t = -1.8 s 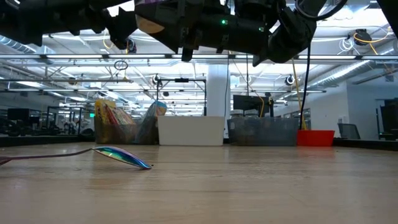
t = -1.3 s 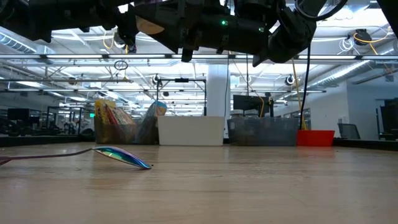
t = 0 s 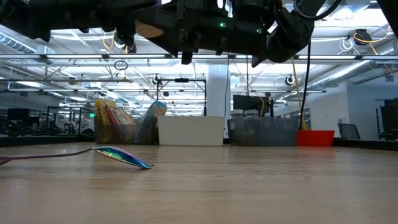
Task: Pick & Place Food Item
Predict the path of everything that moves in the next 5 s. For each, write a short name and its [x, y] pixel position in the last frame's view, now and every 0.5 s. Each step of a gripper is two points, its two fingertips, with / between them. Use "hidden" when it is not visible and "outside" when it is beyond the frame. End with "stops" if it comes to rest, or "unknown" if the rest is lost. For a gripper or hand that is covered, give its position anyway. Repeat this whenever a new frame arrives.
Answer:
spice bottle with purple label: [148, 7] [146, 23] [146, 42] [154, 47] [163, 53] [170, 58] [171, 60] [176, 66] [207, 66] [230, 80] [250, 98]
robot's left gripper: [162, 12]/outside [157, 35]/[152, 24] [156, 55]/[153, 46] [168, 60]/[166, 54] [178, 67]/[176, 61] [178, 69]/[176, 63] [178, 71]/[177, 64] [181, 64]/[179, 54] [154, 62]/[150, 55] [135, 56]/[126, 42] [133, 58]/[122, 41]
robot's right gripper: [135, 11]/[140, 28] [143, 37]/[151, 54] [169, 19]/[172, 35] [164, 17]/[166, 34] [167, 29]/[169, 45] [169, 34]/[170, 46] [169, 36]/[170, 45] [171, 42]/[172, 50] [193, 44]/[194, 49] [233, 64]/[237, 66] [254, 93]/[259, 93]

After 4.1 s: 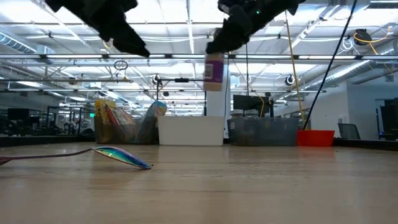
spice bottle with purple label: [215, 65] [234, 83] [254, 101] [269, 117] [268, 124] [269, 126] stops
robot's left gripper: [150, 58]/[145, 49] [134, 57]/[123, 41] [133, 58]/[123, 42] [135, 55]/[126, 40] [136, 52]/[127, 36] [136, 52]/[127, 37] [136, 52]/[127, 37] [136, 52]/[127, 37] [135, 53]/[126, 39] [135, 53]/[127, 39] [137, 58]/[134, 49]
robot's right gripper: [204, 50]/[205, 54] [239, 72]/[243, 72] [257, 98]/[262, 98] [262, 106]/[268, 106] [261, 115]/[266, 115] [262, 115]/[268, 115] [261, 115]/[267, 115] [262, 117]/[268, 118] [260, 118]/[267, 119] [261, 113]/[268, 113] [249, 87]/[255, 92]

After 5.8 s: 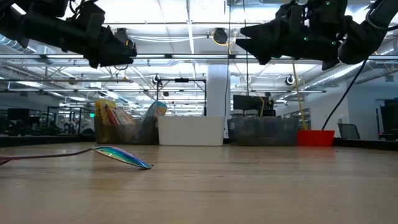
iridescent metal spoon: [67, 157] [67, 157] [67, 157] [67, 157] [67, 157] [67, 157] [67, 157] [67, 157] [68, 156] [71, 141] [81, 98]
robot's left gripper: [135, 62]/[138, 55] [138, 43]/[133, 30] [107, 68]/[94, 50] [71, 103]/[50, 89] [55, 132]/[33, 124] [64, 129]/[44, 123] [46, 164]/[18, 164] [31, 172]/[4, 175] [27, 174]/[12, 176] [22, 175]/[18, 175] [70, 101]/[68, 100]
robot's right gripper: [240, 31]/[236, 41] [238, 9]/[234, 22] [225, 44]/[221, 57] [212, 57]/[209, 71] [204, 59]/[203, 71] [203, 62]/[202, 75] [206, 50]/[205, 67] [209, 45]/[208, 64] stops

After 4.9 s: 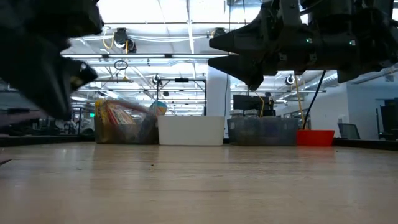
iridescent metal spoon: [75, 113] [108, 39] [116, 39] [124, 36] [136, 37] [140, 45] [136, 55] [139, 60] [141, 68] [143, 77] [146, 85]
robot's left gripper: [59, 122]/[56, 122] [98, 50]/[96, 47] [108, 47]/[106, 44] [118, 39]/[117, 39] [132, 38]/[132, 37] [132, 46]/[132, 45] [129, 57]/[129, 57] [132, 60]/[132, 60] [134, 60]/[132, 58] [142, 56]/[137, 48] [156, 55]/[148, 46]
robot's right gripper: [209, 44]/[208, 63] [186, 37]/[191, 41] [178, 40]/[183, 39] [174, 43]/[179, 40] [172, 38]/[177, 40] [167, 32]/[173, 40] [169, 35]/[172, 38] [176, 47]/[176, 47] [177, 50]/[177, 50] [177, 51]/[177, 51] [181, 76]/[181, 76]

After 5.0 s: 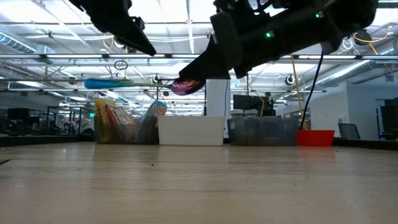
iridescent metal spoon: [146, 85] [147, 68] [149, 64] [151, 64] [153, 64] [152, 74] [151, 87] [163, 94] [186, 96] [199, 103] hidden
robot's left gripper: [156, 55]/[148, 46] [145, 62]/[136, 65] [145, 76]/[139, 84] [147, 65]/[142, 70] [144, 70]/[140, 75] [141, 73]/[140, 74] [139, 80]/[138, 81] [155, 87]/[155, 88] [186, 81]/[186, 81] [201, 102]/[201, 102] [196, 122]/[196, 122]
robot's right gripper: [181, 76]/[181, 76] [172, 70]/[172, 70] [168, 61]/[168, 61] [169, 60]/[169, 60] [169, 61]/[169, 61] [169, 64]/[169, 64] [169, 62]/[169, 62] [177, 74]/[181, 81] [209, 87]/[213, 93] [198, 84]/[202, 88] [198, 88]/[201, 92]

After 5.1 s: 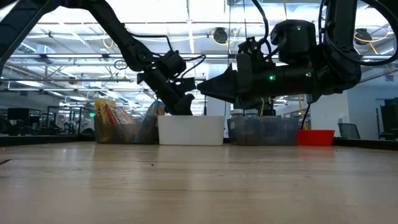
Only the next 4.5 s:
robot's left gripper: [196, 125]/[196, 125] [193, 128]/[194, 128] [192, 127]/[194, 128] [192, 108]/[196, 107] [172, 64]/[173, 58] outside outside [34, 3]/outside outside outside
robot's right gripper: [198, 88]/[201, 92] [198, 88]/[201, 93] [198, 88]/[201, 93] [198, 93]/[201, 96] [199, 96]/[202, 98] [198, 93]/[202, 99] [197, 87]/[200, 97] [171, 62]/[177, 77] [143, 83]/[151, 96] [139, 80]/[146, 94]

